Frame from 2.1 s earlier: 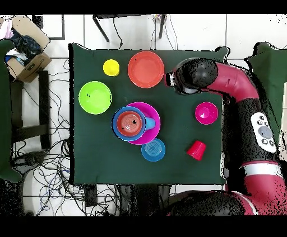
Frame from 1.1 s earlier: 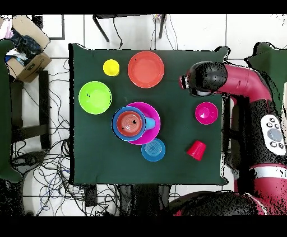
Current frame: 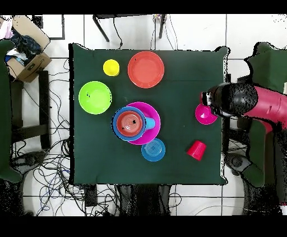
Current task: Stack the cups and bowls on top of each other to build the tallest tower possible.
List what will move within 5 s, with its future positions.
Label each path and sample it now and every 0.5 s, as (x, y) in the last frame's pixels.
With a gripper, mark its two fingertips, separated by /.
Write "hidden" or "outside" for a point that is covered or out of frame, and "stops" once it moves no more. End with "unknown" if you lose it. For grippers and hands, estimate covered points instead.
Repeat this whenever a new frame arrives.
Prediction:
gripper: (207, 98)/(217, 97) (204, 104)/(213, 103) (196, 108)/(205, 107) (189, 111)/(198, 110) (185, 115)/(193, 113) (184, 117)/(192, 114) (185, 114)/(193, 111) (191, 112)/(199, 109) stops

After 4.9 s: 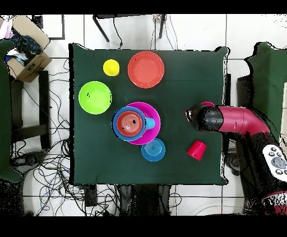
small pink bowl: (207, 113) (207, 113) (207, 113) (207, 113) (209, 111) (212, 110) (208, 111) (190, 111) (172, 106) (169, 107) (168, 110)
gripper: (192, 111)/(201, 108) (190, 113)/(198, 110) (190, 116)/(198, 113) (190, 116)/(198, 114) (195, 113)/(198, 112) (201, 111)/(202, 111) (199, 113)/(199, 113) (182, 113)/(182, 113) (155, 105)/(155, 105) (161, 106)/(161, 106) (156, 108)/(156, 108)

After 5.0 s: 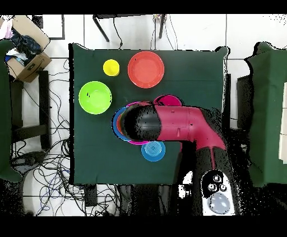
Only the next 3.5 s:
small pink bowl: (168, 110) (152, 113) (140, 118) (138, 120) (137, 121) (132, 122) stops
gripper: (156, 108)/(156, 108) (140, 108)/(140, 108) (129, 112)/(129, 112) (128, 115)/(128, 115) (130, 114)/(130, 114) (122, 116)/(122, 116) (117, 116)/(117, 116) (121, 115)/(121, 115)

